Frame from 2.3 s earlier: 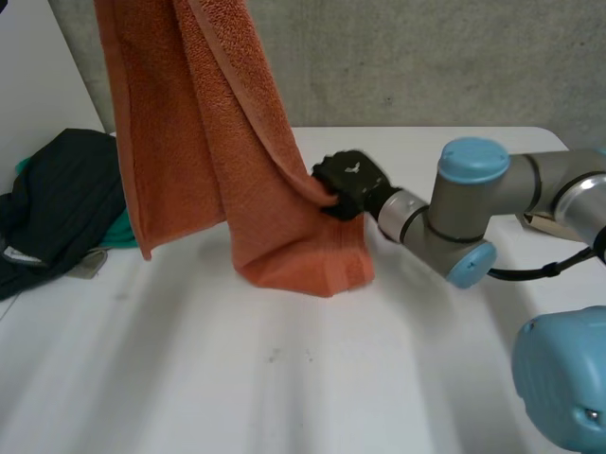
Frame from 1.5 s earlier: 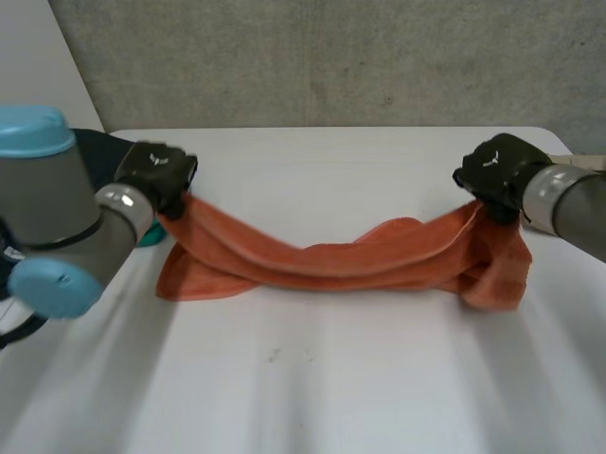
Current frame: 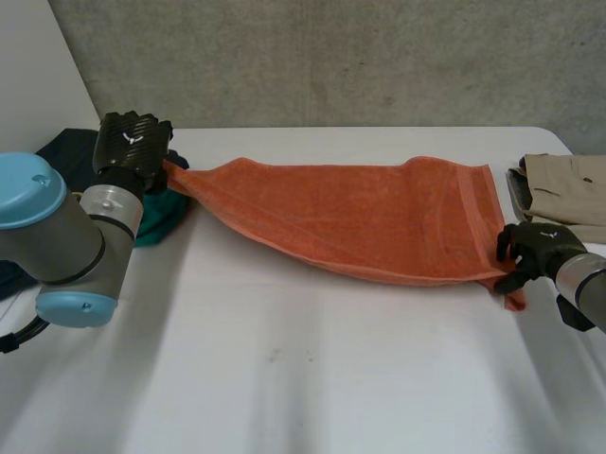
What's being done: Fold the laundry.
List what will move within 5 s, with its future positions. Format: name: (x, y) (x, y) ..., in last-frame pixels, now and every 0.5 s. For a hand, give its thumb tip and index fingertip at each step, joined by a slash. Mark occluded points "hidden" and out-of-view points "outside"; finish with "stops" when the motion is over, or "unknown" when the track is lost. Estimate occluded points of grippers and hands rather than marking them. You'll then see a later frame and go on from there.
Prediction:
orange towel: (365, 219) (365, 279) (363, 282) (358, 169) (353, 151) (354, 272) (346, 189) (358, 81) (355, 275) (357, 281) (356, 255)
left robot hand: (162, 184)/(171, 159) (138, 312)/(159, 283) (141, 304)/(162, 276) (155, 142)/(163, 119) (138, 187)/(149, 159) (145, 307)/(163, 279) (148, 116)/(157, 89) (137, 99)/(145, 69) (122, 329)/(145, 296) (150, 277)/(165, 250) (178, 216)/(189, 165)
right robot hand: (498, 288)/(501, 254) (556, 336)/(541, 306) (569, 289)/(548, 264) (544, 144)/(531, 117) (566, 186)/(546, 152) (579, 306)/(548, 274) (556, 115)/(542, 89) (562, 94)/(549, 55) (596, 313)/(570, 275) (542, 264)/(519, 235) (501, 199)/(486, 155)

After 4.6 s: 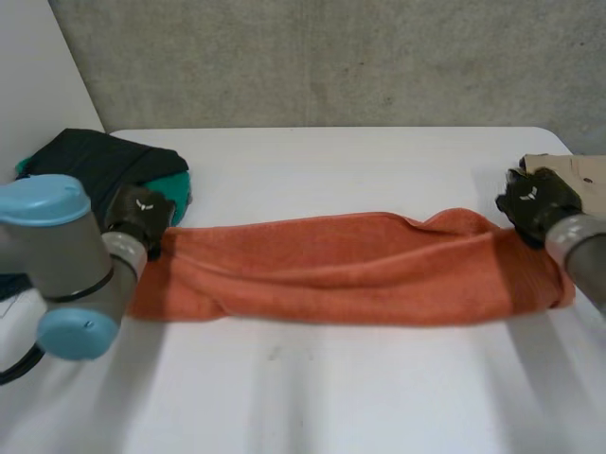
orange towel: (358, 272) (355, 251) (354, 251) (370, 255) (430, 269) (379, 268) (348, 268) (343, 268) (331, 269) (319, 270) (313, 272)
left robot hand: (157, 253)/(170, 227) (183, 207)/(193, 149) (169, 236)/(185, 162) (174, 253)/(190, 178) (172, 248)/(193, 165) (209, 231)/(233, 141) (257, 236)/(281, 152) (282, 254)/(301, 181) (247, 240)/(263, 159) (212, 227)/(224, 137) (253, 281)/(270, 199)
right robot hand: (526, 241)/(506, 214) (495, 188)/(481, 141) (535, 257)/(518, 190) (536, 275)/(520, 242) outside outside (399, 289)/(369, 216) (411, 305)/(385, 242) (363, 289)/(328, 213) (315, 272)/(272, 184) (338, 286)/(308, 209)

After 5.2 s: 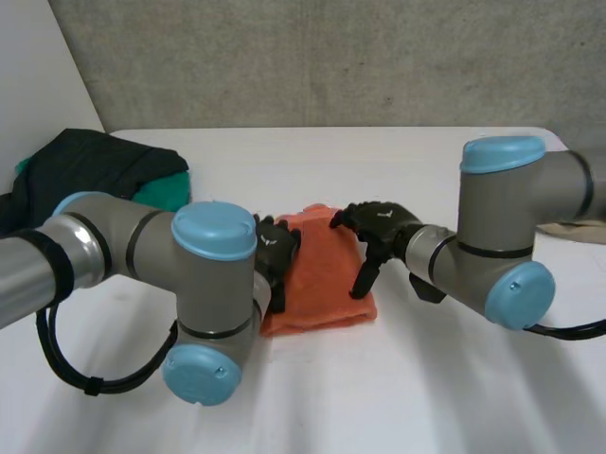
orange towel: (312, 272) (310, 273) (305, 267) (301, 261) (381, 170) (587, 106) (583, 180) stops
left robot hand: (277, 309)/(296, 233) (268, 244)/(298, 154) (278, 247)/(322, 155) (289, 250)/(346, 155) (265, 220)/(317, 120) (266, 221)/(318, 120) (274, 229)/(327, 127) (313, 254)/(379, 145) (215, 155)/(240, 43) (85, 193)/(99, 162) (62, 151)/(78, 101)
right robot hand: (355, 295)/(332, 224) (365, 270)/(334, 190) (341, 284)/(316, 223) (318, 297)/(297, 255) (393, 169)/(372, 131) outside outside outside (494, 115)/(485, 8) (404, 293)/(363, 212) (418, 294)/(380, 212)

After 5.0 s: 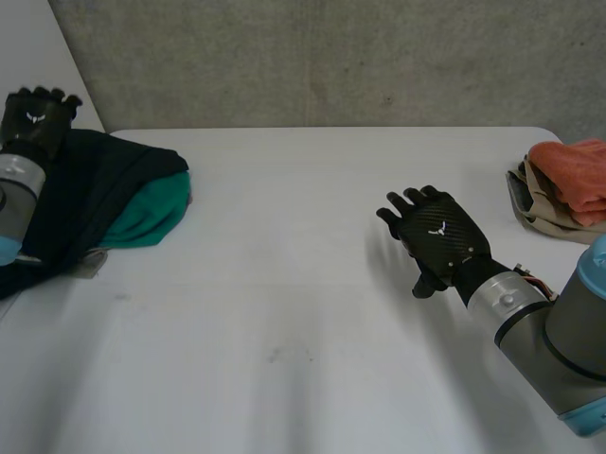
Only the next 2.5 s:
dark navy shorts: (72, 199) (73, 195) (181, 230) (314, 302) (320, 297) (333, 284)
left robot hand: (62, 151)/(78, 101) (82, 171)/(94, 145) (176, 161)/(197, 110) (267, 230)/(300, 139) (173, 261)/(202, 185) (167, 257)/(192, 178)
right robot hand: (418, 294)/(380, 212) (415, 297)/(378, 217) (448, 285)/(417, 203) (498, 266)/(476, 184) (475, 340)/(432, 266) (490, 295)/(470, 253)

